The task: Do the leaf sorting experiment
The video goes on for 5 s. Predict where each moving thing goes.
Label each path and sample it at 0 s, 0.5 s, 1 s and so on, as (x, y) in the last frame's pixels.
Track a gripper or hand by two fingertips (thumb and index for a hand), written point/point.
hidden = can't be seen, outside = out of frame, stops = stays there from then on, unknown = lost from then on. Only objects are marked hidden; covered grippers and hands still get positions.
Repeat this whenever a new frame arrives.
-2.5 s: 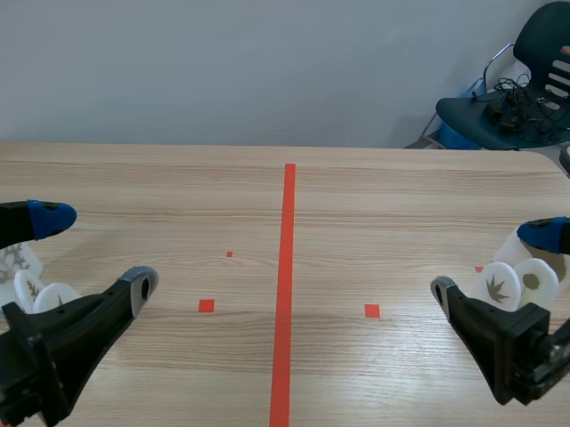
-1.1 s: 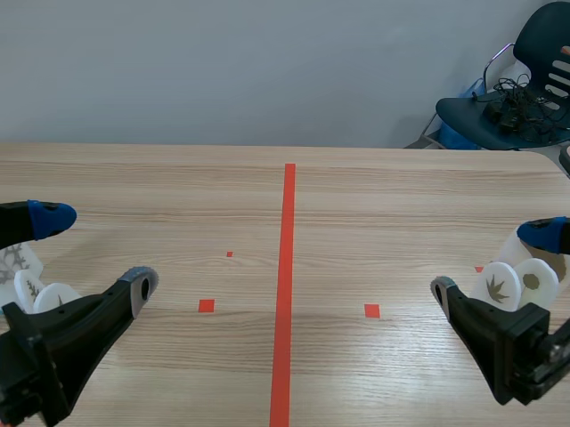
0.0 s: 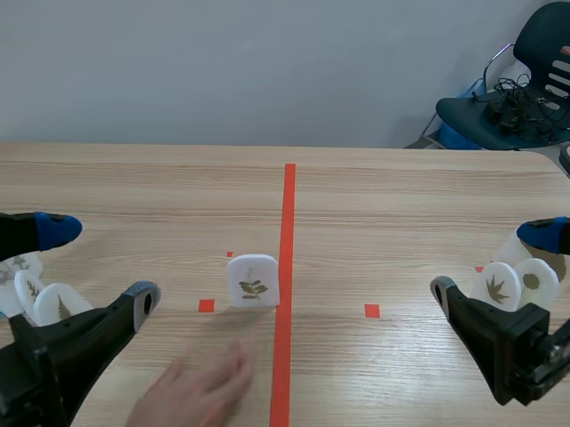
white card with oval-leaflet sprig: (254, 281) (254, 281) (254, 281) (258, 282) (264, 275) (214, 289) (112, 324) (52, 318) stops
tall white card with grass spike: hidden hidden hidden hidden hidden hidden hidden hidden hidden (193, 376) (258, 340)
white card with dense triangular fern: (68, 319) (68, 319) (68, 319) (68, 319) (68, 319) (69, 319) (50, 321) (8, 326) (5, 327) hidden hidden
white card with green and red sprig: (36, 300) (36, 300) (36, 300) (36, 300) (36, 300) (36, 300) (30, 296) (20, 288) stops
human hand: (187, 354)/(237, 343) outside outside outside outside outside outside outside outside (164, 383)/(232, 374) outside
robot's left gripper: (70, 239)/(138, 291) (149, 337)/(214, 386) (197, 293)/(252, 325) (219, 281)/(264, 311) (259, 289)/(260, 289) (203, 271)/(203, 272) (89, 311)/(90, 311) (35, 318)/(50, 318) (17, 238)/(79, 251) (65, 187)/(132, 234) (101, 206)/(166, 257)
robot's right gripper: (445, 280)/(525, 232) (445, 280)/(525, 232) (445, 280)/(525, 232) (445, 280)/(525, 232) (445, 280)/(525, 232) (445, 280)/(525, 232) (445, 281)/(525, 233) (445, 281)/(525, 233) (445, 280)/(525, 232) (459, 264)/(541, 222) (469, 266)/(551, 221)

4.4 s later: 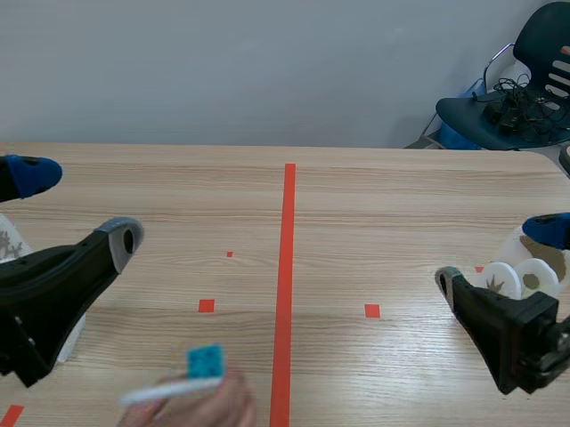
tall white card with grass spike: (180, 383) (245, 347) (297, 318) (297, 318) (296, 321) (400, 283) (462, 290) (472, 294) stops
white card with lacy fern: hidden hidden hidden hidden hidden hidden hidden (261, 360) (291, 330) (303, 318) (303, 318)
human hand: (164, 383)/(232, 374) outside outside outside outside outside outside (228, 347)/(287, 357) (217, 359)/(285, 378) outside outside
robot's left gripper: (50, 184)/(118, 231) (101, 205)/(166, 255) (99, 226)/(157, 286) (97, 234)/(155, 292) (97, 234)/(155, 292) (97, 232)/(155, 290) (97, 232)/(155, 290) (97, 232)/(155, 290) (97, 232)/(155, 290) (98, 240)/(155, 299) (167, 322)/(212, 379)
robot's right gripper: (450, 272)/(530, 228) (470, 259)/(552, 216) (399, 311)/(466, 251) (288, 360)/(341, 300) (285, 338)/(291, 331) (376, 273)/(381, 269) (450, 295)/(455, 293) (461, 296)/(472, 293) (462, 209)/(529, 193) (470, 144)/(563, 105) (471, 155)/(563, 116)

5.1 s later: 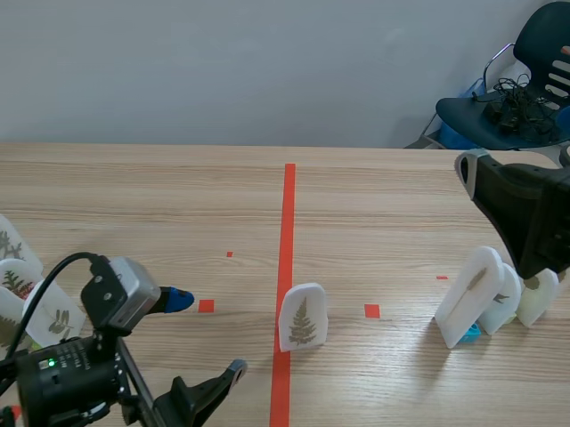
white card with oval-leaflet sprig: (53, 320) (53, 320) (53, 320) (53, 320) (48, 324) (33, 333) (12, 345) stops
white card with lacy fern: (303, 318) (303, 318) (305, 322) (244, 286) (133, 288) (69, 309) (61, 324) stops
small white card with three-lobed leaf: hidden hidden hidden hidden hidden hidden hidden (219, 341) (259, 298) stops
human hand: outside outside outside outside outside outside outside (187, 342)/(259, 350) (219, 314)/(300, 320) outside outside
robot's left gripper: (183, 312)/(229, 369) (263, 309)/(311, 370) (295, 318)/(303, 327) (293, 273)/(294, 274) (113, 298)/(114, 298) (48, 318)/(50, 318) (23, 238)/(67, 246) (20, 132)/(92, 175) (21, 135)/(92, 178) stops
robot's right gripper: (471, 155)/(563, 116) (472, 155)/(563, 117) (472, 155)/(563, 117) (472, 155)/(563, 118) (472, 158)/(563, 120) (472, 158)/(563, 120) (472, 158)/(563, 120) (472, 158)/(563, 120) (471, 160)/(562, 122) (332, 218)/(418, 176) (226, 315)/(301, 276)

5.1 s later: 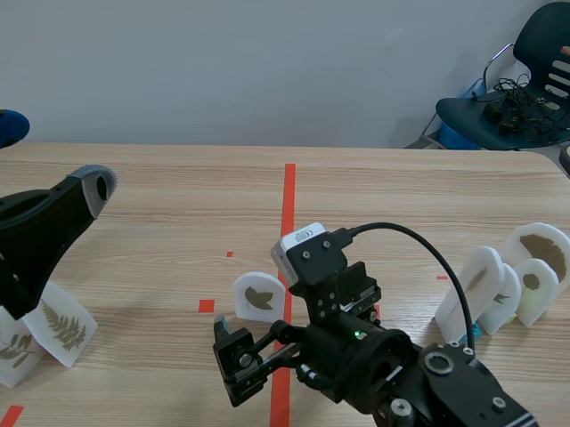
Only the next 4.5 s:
small white card with three-lobed leaf: (259, 298) (258, 299) (253, 298) (286, 252) (389, 271) (434, 333) (438, 337) stops
robot's left gripper: (21, 137)/(92, 179) (21, 145)/(92, 186) (21, 144)/(91, 185) (21, 144)/(91, 185) (21, 144)/(91, 185) (21, 144)/(91, 185) (21, 144)/(91, 185) (21, 144)/(91, 185) (27, 177)/(93, 224) (28, 216)/(90, 270)
robot's right gripper: (224, 318)/(298, 281) (221, 303)/(267, 278) (245, 305)/(250, 302) (274, 247)/(280, 243) (382, 266)/(388, 263) (430, 333)/(436, 332) (416, 293)/(447, 285) (345, 183)/(434, 151) (382, 234)/(475, 170) (389, 228)/(483, 170)

